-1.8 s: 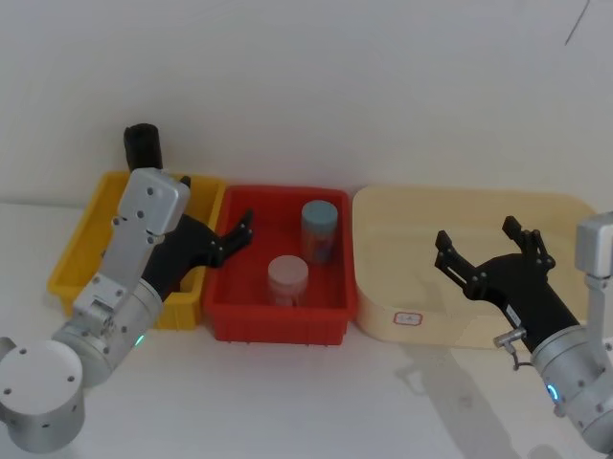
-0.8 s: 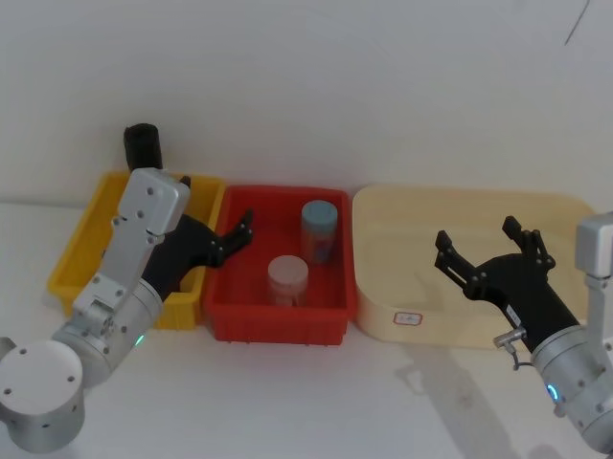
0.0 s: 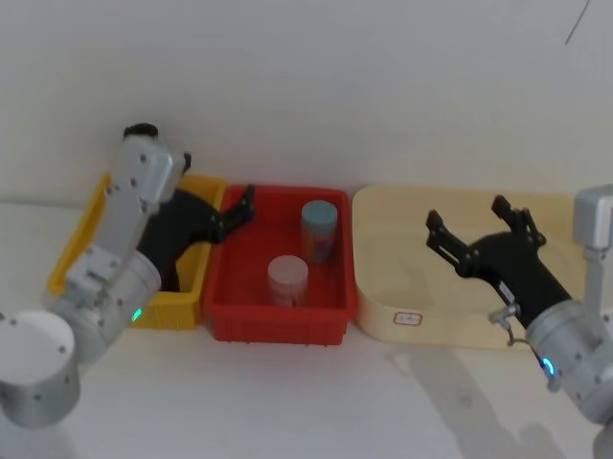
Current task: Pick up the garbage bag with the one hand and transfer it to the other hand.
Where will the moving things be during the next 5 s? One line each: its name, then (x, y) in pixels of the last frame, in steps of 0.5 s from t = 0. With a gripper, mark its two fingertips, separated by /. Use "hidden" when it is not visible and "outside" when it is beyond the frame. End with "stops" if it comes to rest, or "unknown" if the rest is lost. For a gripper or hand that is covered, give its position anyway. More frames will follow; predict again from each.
robot's left gripper: (194, 152)/(255, 185) (129, 101)/(196, 133) (54, 115)/(119, 145) (73, 141)/(128, 174) (103, 169)/(151, 203) (119, 179)/(166, 211) (142, 186)/(188, 216) (140, 194)/(186, 222) (141, 197)/(187, 225) (143, 198)/(188, 225) (150, 200)/(196, 225)
robot's right gripper: (431, 210)/(494, 195) (390, 156)/(447, 139) (353, 145)/(405, 131) (334, 160)/(384, 150) (309, 189)/(357, 178) (291, 212)/(338, 198) (278, 229)/(324, 214) (268, 244)/(313, 226) (268, 253)/(313, 233) (259, 262)/(303, 241) (255, 273)/(299, 249)

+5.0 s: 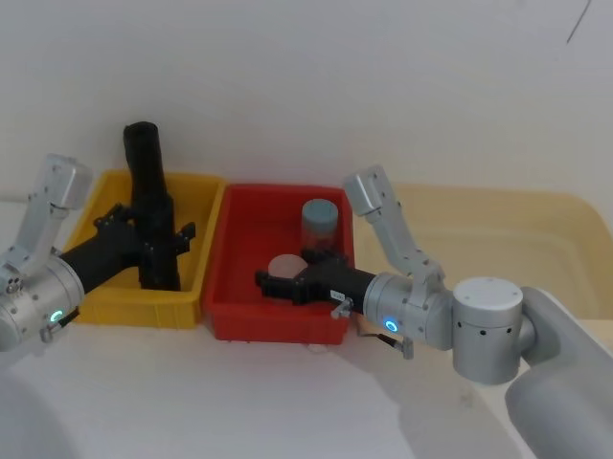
black garbage bag roll: (156, 244) (157, 244) (160, 244) (166, 244) (173, 233) (195, 172) (245, 92) (326, 49) (421, 44) (465, 60) (481, 68)
pink-lidded toothpick jar: (288, 283) (288, 283) (286, 283) (284, 282) (285, 267) (315, 207) (392, 141) (490, 123) (580, 151) (559, 181) (538, 191)
robot's left gripper: (150, 200)/(196, 225) (158, 201)/(204, 226) (166, 204)/(203, 224) (173, 208)/(196, 220) (183, 196)/(201, 207) (209, 125)/(227, 141) (262, 33)/(280, 52) outside outside outside/(507, 8) outside/(521, 13)
robot's right gripper: (255, 273)/(299, 249) (257, 279)/(300, 255) (262, 277)/(292, 259) (262, 276)/(291, 259) (262, 262)/(291, 244) (285, 193)/(317, 174) (367, 117)/(405, 98) (479, 89)/(525, 73) (562, 130)/(610, 121) (542, 164)/(586, 158) (519, 167)/(561, 162)

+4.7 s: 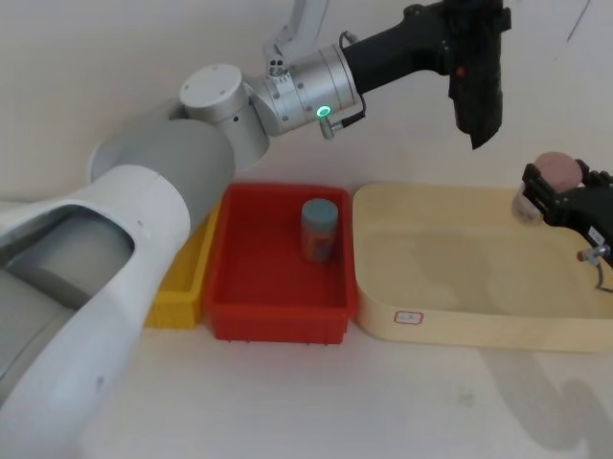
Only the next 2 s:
black garbage bag roll: (476, 65) (484, 70) (475, 91) (476, 265) (460, 257)
pink-lidded toothpick jar: (546, 187) (533, 193) (509, 284) (529, 277) (526, 276)
robot's left gripper: outside/(514, 11) outside/(523, 14) outside/(530, 18) outside/(538, 27) outside/(539, 29)
robot's right gripper: (530, 165)/(572, 160) (516, 171)/(557, 165) (507, 181)/(561, 173) (503, 184)/(565, 175) (503, 185)/(565, 176)

